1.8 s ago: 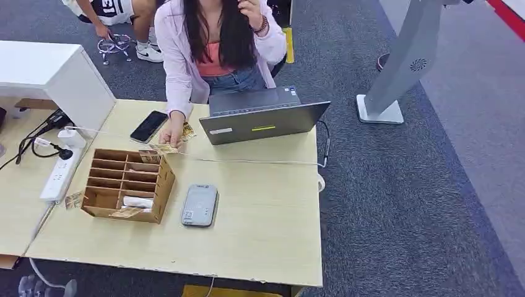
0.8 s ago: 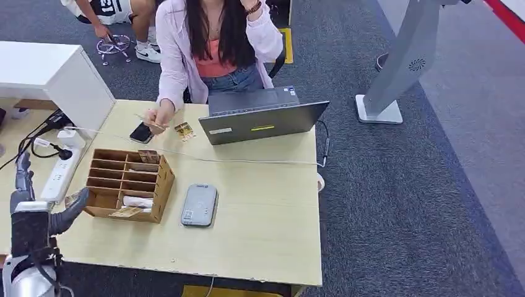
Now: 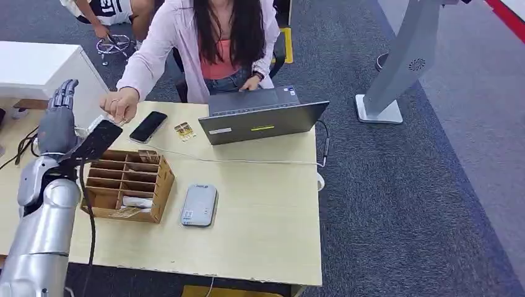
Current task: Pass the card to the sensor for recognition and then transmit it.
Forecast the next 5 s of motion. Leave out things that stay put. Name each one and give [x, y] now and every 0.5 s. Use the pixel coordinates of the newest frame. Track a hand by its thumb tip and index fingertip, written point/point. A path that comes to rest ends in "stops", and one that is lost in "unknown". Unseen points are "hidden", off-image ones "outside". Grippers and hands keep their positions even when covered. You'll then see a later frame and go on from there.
yellow printed card: [110, 118] [93, 85] [62, 58] [68, 65] [111, 104] [150, 140] [182, 171] [197, 190] [199, 195] [148, 137] [84, 71]
five-fingered robot hand: [84, 134]/[76, 80] [72, 92]/[65, 38] [52, 63]/[47, 38] [64, 68]/[62, 55] [108, 107]/[108, 96] [148, 143]/[149, 133] [181, 173]/[184, 162] [196, 192]/[201, 182] [198, 197]/[203, 187] [146, 140]/[149, 130] [81, 75]/[80, 64]
human hand on the left: [119, 120]/[112, 114] [98, 84]/[89, 80] [70, 63]/[62, 55] [141, 83]/[135, 83] [194, 120]/[188, 127] [193, 132]/[187, 138] [193, 131]/[188, 138] [193, 130]/[188, 138] [194, 130]/[189, 138] [169, 119]/[169, 130] [111, 87]/[113, 100]

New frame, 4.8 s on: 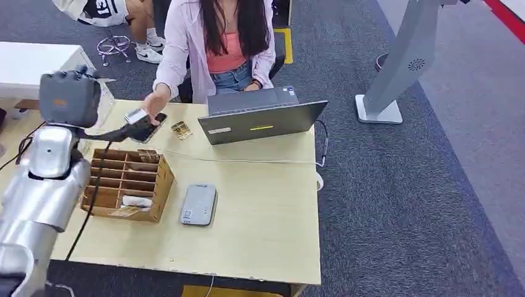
yellow printed card: [98, 80] [63, 58] [69, 68] [166, 136] [169, 139] stops
five-fingered robot hand: [95, 83]/[95, 73] [60, 62]/[57, 51] [58, 76]/[56, 53] [98, 111]/[84, 57] [119, 169]/[108, 126] [130, 242]/[127, 202] [136, 264]/[138, 224] [130, 274]/[135, 228] [123, 264]/[126, 216] [120, 233]/[118, 186] [122, 221]/[119, 175]
human hand on the left: [144, 107]/[148, 122] [63, 56]/[59, 66] [72, 64]/[63, 75] [168, 124]/[162, 128] [172, 124]/[167, 130] [175, 123]/[169, 130] stops

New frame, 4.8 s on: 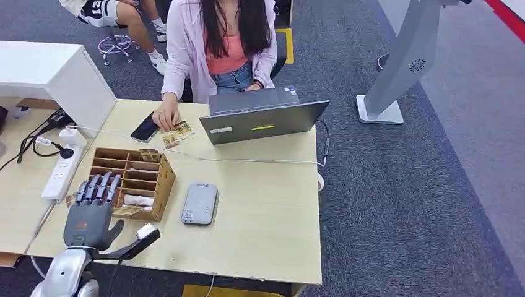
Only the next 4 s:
tan printed card: [126, 212] [126, 212] [128, 208] [128, 205] [121, 180] [92, 93] [45, 32] [130, 102] [161, 135]
five-fingered robot hand: [121, 222]/[118, 176] [124, 220]/[121, 174] [120, 211]/[122, 194] [120, 208]/[123, 198] [111, 182]/[113, 172] [74, 93]/[74, 82] [31, 31]/[26, 17] [37, 32]/[28, 16] [59, 89]/[11, 83]
human hand on the left: [176, 122]/[171, 130] [176, 122]/[171, 130] [176, 122]/[171, 130] [176, 122]/[171, 130] [177, 122]/[171, 130] [136, 102]/[139, 112] [63, 45]/[61, 56] [132, 104]/[124, 110] [166, 130]/[155, 137]

